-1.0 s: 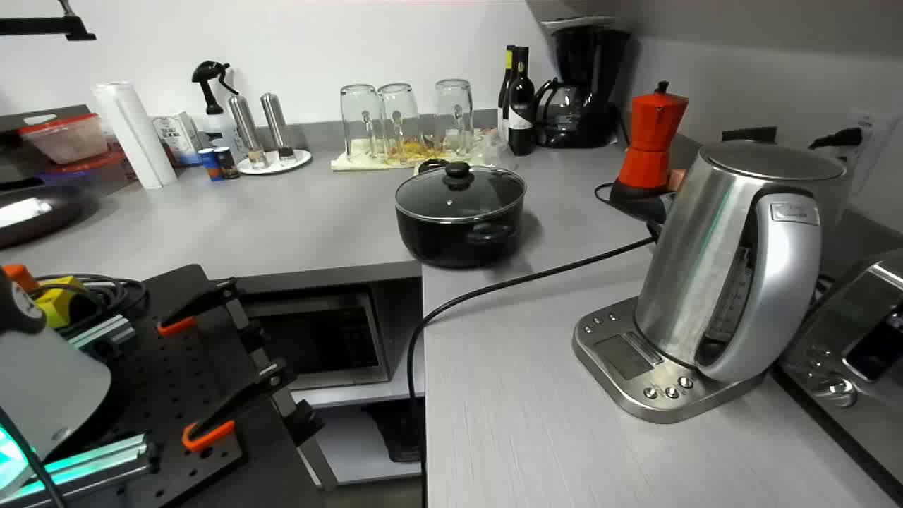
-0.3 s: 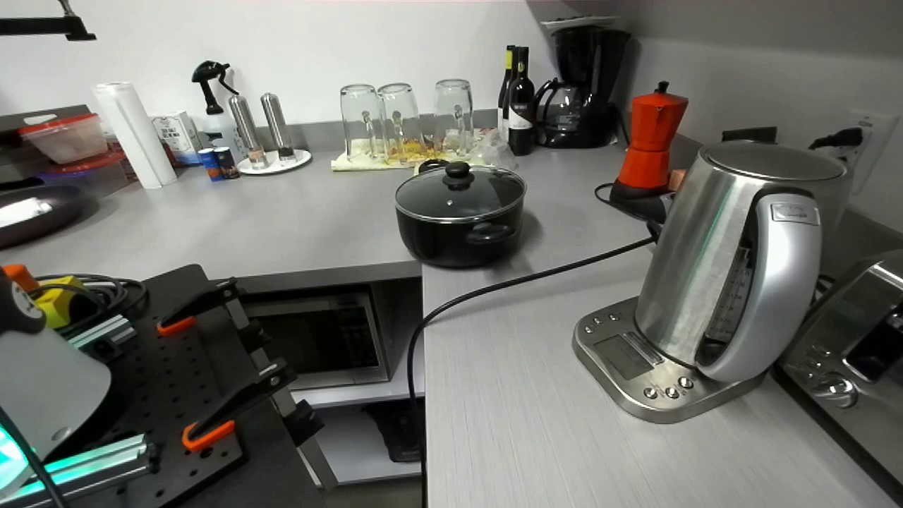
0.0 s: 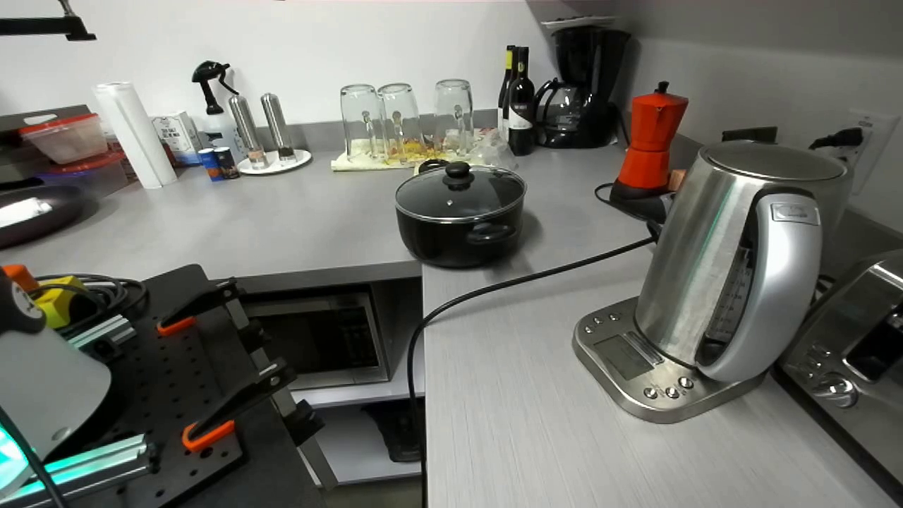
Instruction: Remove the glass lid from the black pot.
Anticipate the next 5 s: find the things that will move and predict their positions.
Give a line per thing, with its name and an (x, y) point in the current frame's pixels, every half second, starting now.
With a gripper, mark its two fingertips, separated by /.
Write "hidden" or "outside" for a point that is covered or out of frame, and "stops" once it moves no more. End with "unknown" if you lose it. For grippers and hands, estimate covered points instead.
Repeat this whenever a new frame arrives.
glass lid with black knob: (460, 190) (460, 190) (460, 190) (460, 190) (460, 190) (460, 190) (460, 190) (460, 190) (454, 190) (456, 183) (454, 141)
gripper: outside/(283, 0) (360, 22)/(325, 28) (416, 72)/(378, 73) (456, 108)/(416, 107) (484, 136)/(442, 133) (481, 156)/(439, 151) (473, 168)/(432, 162) (468, 176)/(431, 169) (463, 177)/(441, 173) (465, 171)/(443, 167) (460, 125)/(437, 123)

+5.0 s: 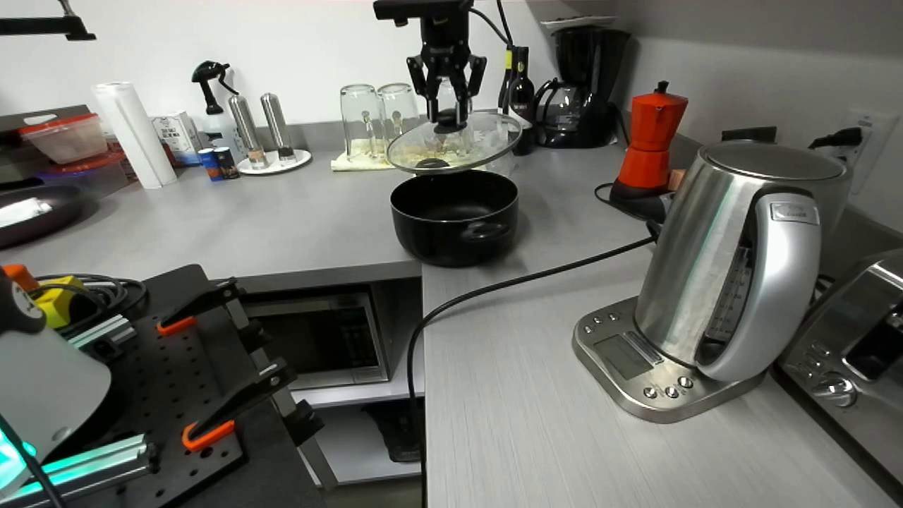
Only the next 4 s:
glass lid with black knob: (454, 141) (423, 140) (380, 167) (338, 197) (301, 224) (302, 230) stops
gripper: (460, 125)/(437, 123) (429, 120)/(405, 122) (367, 165)/(343, 170) (319, 184)/(295, 190) (311, 206)/(288, 211) (313, 213)/(290, 216) (312, 218)/(289, 221) (314, 218)/(287, 221) (320, 215)/(277, 219)

